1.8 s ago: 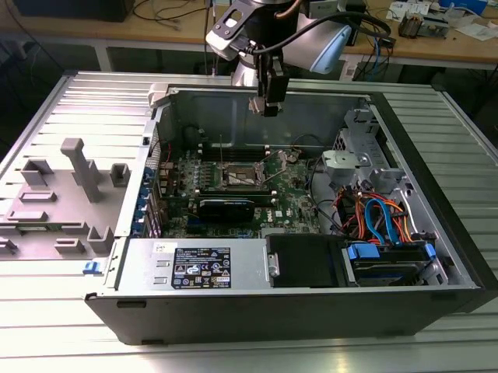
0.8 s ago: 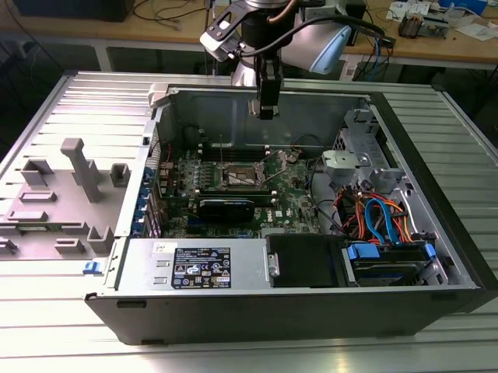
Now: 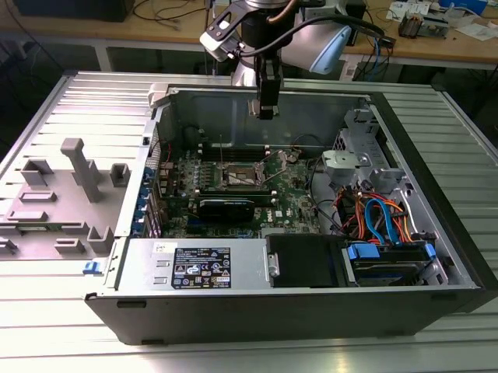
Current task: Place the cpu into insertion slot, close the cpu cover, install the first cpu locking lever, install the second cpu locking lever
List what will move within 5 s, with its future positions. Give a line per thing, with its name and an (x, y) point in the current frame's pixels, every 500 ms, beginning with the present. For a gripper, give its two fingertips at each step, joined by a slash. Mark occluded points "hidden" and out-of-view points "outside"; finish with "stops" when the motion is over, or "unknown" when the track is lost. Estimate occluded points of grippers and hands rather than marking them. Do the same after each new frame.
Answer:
square silver CPU: (264, 109) (263, 110) (262, 111) (262, 112) (261, 113) (260, 113) (259, 115) (258, 116) (257, 118) (255, 120) (253, 122)
gripper: (265, 118)/(263, 102) (265, 118)/(262, 103) (263, 121)/(261, 105) (263, 122)/(261, 107) (263, 122)/(261, 107) (262, 123)/(260, 107) (260, 124)/(259, 108) (260, 125)/(258, 110) (260, 125)/(258, 110) (258, 127)/(256, 112) (256, 130)/(253, 115)

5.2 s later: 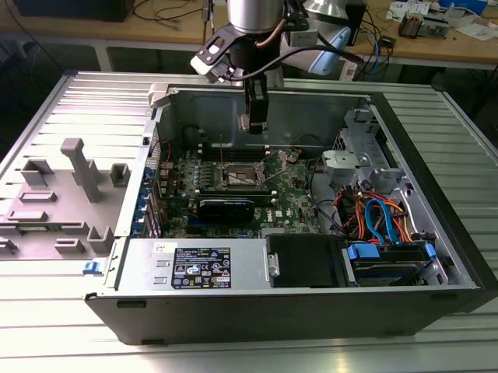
square silver CPU: (253, 123) (252, 130) (251, 134) (251, 134) (251, 134) (251, 135) (251, 136) (250, 139) (250, 142) (249, 145) (248, 148)
gripper: (255, 133)/(252, 118) (253, 141)/(250, 126) (252, 143)/(250, 128) (252, 143)/(249, 128) (252, 143)/(249, 128) (252, 143)/(249, 128) (252, 144)/(249, 128) (251, 148)/(249, 132) (250, 152)/(248, 136) (250, 155)/(248, 139) (249, 157)/(248, 142)

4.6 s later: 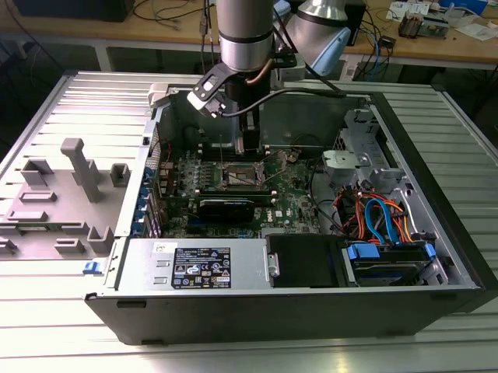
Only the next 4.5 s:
square silver CPU: (249, 146) (248, 149) (247, 151) (246, 153) (245, 158) (244, 163) (244, 165) (243, 167) (243, 169) (242, 171)
gripper: (250, 155)/(248, 139) (249, 158)/(247, 142) (249, 159)/(247, 143) (248, 161)/(246, 145) (246, 167)/(245, 151) (246, 172)/(244, 156) (246, 172)/(244, 156) (246, 172)/(244, 156) (245, 174)/(243, 158) (244, 178)/(243, 162)

